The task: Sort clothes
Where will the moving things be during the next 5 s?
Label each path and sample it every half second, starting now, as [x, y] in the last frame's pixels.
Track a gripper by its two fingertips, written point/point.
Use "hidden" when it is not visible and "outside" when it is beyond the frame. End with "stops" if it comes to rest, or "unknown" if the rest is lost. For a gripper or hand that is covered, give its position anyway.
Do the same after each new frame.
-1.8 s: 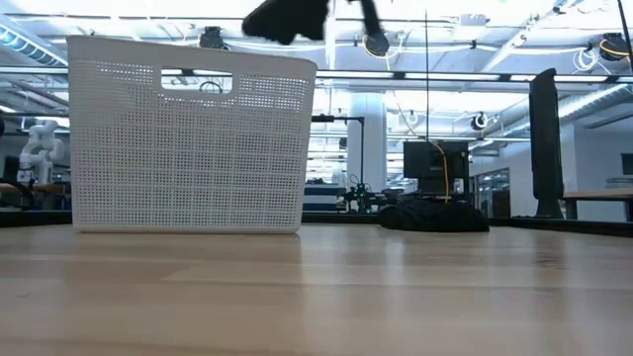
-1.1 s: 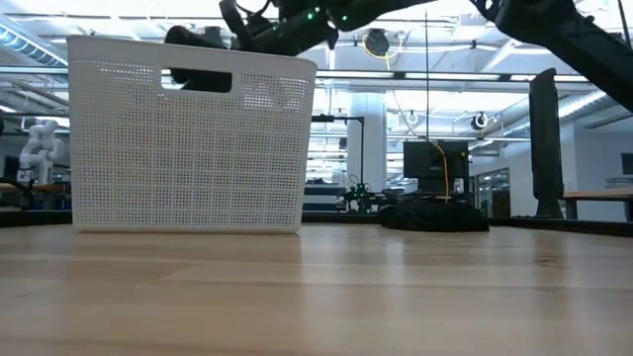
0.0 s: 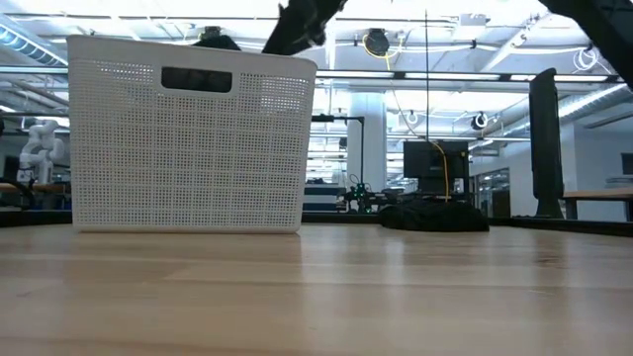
black garment: [432, 217] [432, 217] [432, 217] [433, 217] [435, 217] [436, 217] [438, 217] [439, 217] [430, 208] [429, 59] hidden
robot's right gripper: [266, 59]/[272, 64] [368, 82]/[376, 87] [385, 184]/[397, 185] [393, 214]/[403, 213] [392, 190]/[392, 190] [382, 183]/[391, 186] [378, 202]/[395, 202] [386, 221]/[398, 222] [395, 196]/[396, 196] [408, 15]/[408, 15] outside

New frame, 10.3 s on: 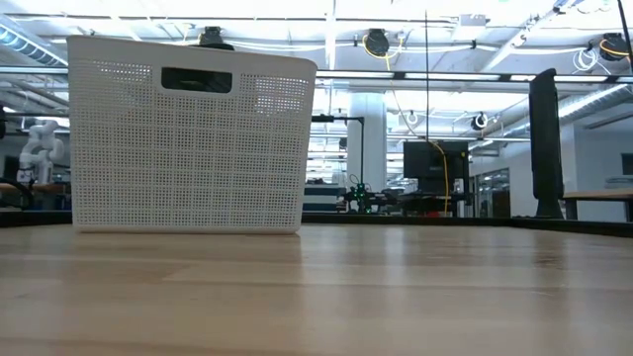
black garment: hidden [348, 2] [337, 2] [352, 4] [363, 6] [424, 42] [528, 50] [511, 34] [563, 18] [511, 9] hidden

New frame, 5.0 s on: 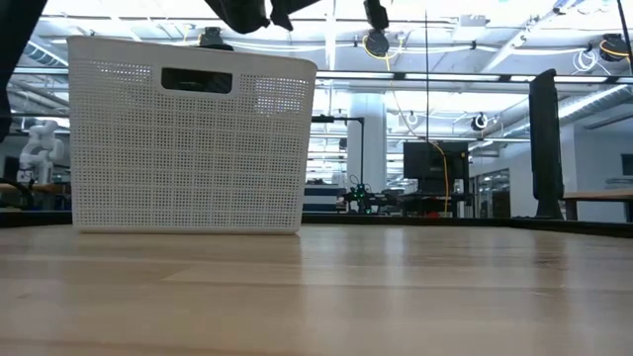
black garment: hidden [440, 10] hidden [477, 6] hidden hidden hidden hidden [513, 3] [457, 5] [474, 5]

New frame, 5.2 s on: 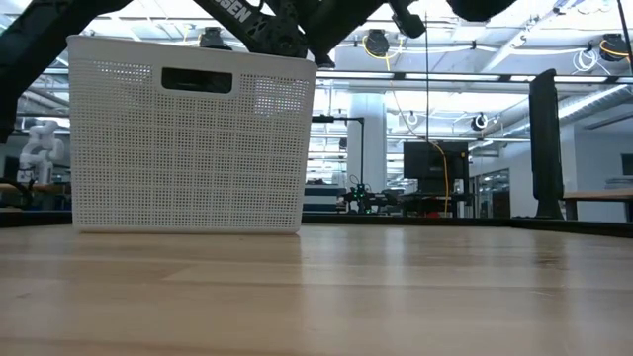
black garment: [481, 5] [480, 5] [474, 5] [432, 17] [452, 57] [382, 69] [359, 72] [360, 69] [348, 72] [374, 73] [426, 72]

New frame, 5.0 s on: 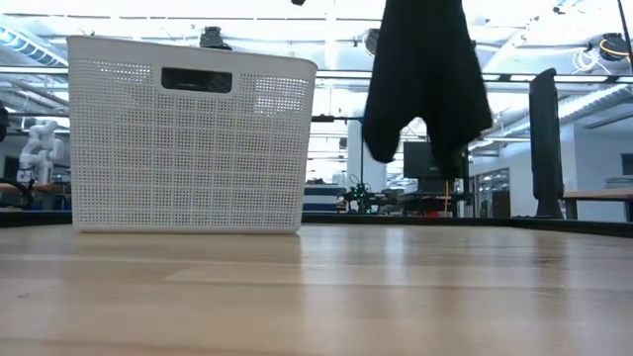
black garment: [426, 72] [464, 123] [408, 126] [432, 147] [468, 187] [473, 200] [473, 201] [473, 204] [473, 206] [473, 209] [446, 211]
robot's right gripper: outside [419, 2]/[419, 2] outside [414, 54]/[414, 55] [422, 99]/[422, 99] [463, 168]/[464, 171] [464, 172]/[468, 186] [442, 132]/[450, 150] [467, 143]/[500, 158] [452, 215]/[484, 224] [453, 251]/[465, 250]

